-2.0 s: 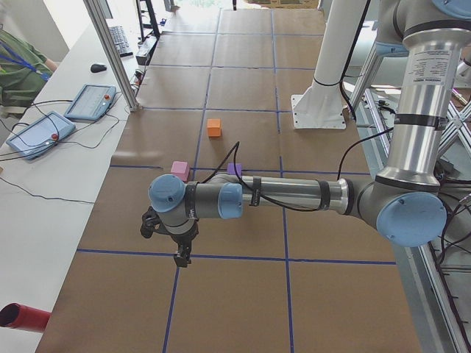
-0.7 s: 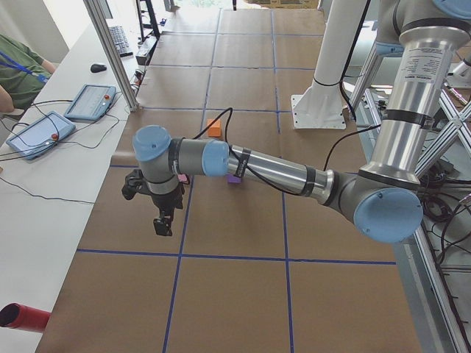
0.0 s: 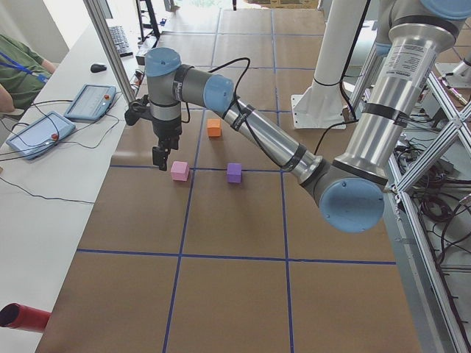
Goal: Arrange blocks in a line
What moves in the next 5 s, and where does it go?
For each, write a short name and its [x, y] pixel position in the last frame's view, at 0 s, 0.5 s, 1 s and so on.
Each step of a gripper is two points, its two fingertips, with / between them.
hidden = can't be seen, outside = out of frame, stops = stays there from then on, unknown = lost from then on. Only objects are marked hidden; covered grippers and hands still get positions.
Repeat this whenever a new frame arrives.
orange block: [214, 128] [214, 128] [214, 128] [214, 128] [214, 128] [214, 128] [214, 128] [214, 128] [215, 123] [216, 117] [210, 129]
black robot gripper: [160, 170]/[163, 166] [179, 151]/[181, 147] [197, 132]/[199, 128] [211, 120]/[211, 116] [212, 124]/[212, 119] [213, 128]/[213, 123] [214, 130]/[214, 124] [214, 132]/[215, 126] [215, 127]/[216, 120] [215, 121]/[216, 114] [209, 133]/[210, 126]

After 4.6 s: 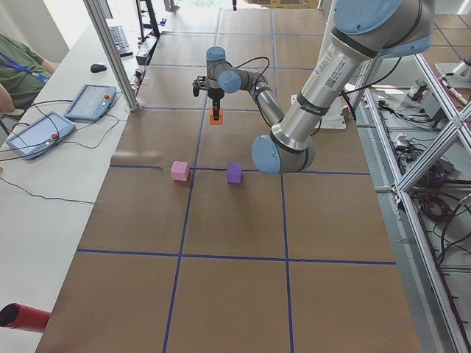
orange block: [216, 116] [209, 133] [202, 148] [202, 160] [203, 165] [204, 169] [206, 169] [208, 169] [210, 171] stops
black robot gripper: [216, 120]/[216, 113] [207, 137]/[209, 130] [200, 153]/[202, 145] [200, 164]/[202, 156] [201, 169]/[203, 162] [202, 174]/[204, 166] [204, 174]/[205, 166] [206, 174]/[206, 167] [206, 175]/[206, 167] [195, 177]/[196, 169] [178, 178]/[181, 171]

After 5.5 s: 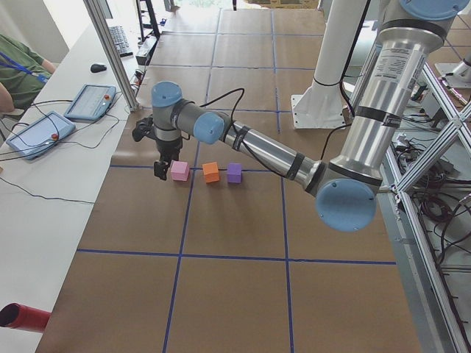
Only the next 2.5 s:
black robot gripper: [160, 179]/[164, 174] [152, 241]/[156, 236] [175, 274]/[180, 269] [180, 276]/[184, 271] [180, 274]/[185, 269] [181, 271]/[185, 266]

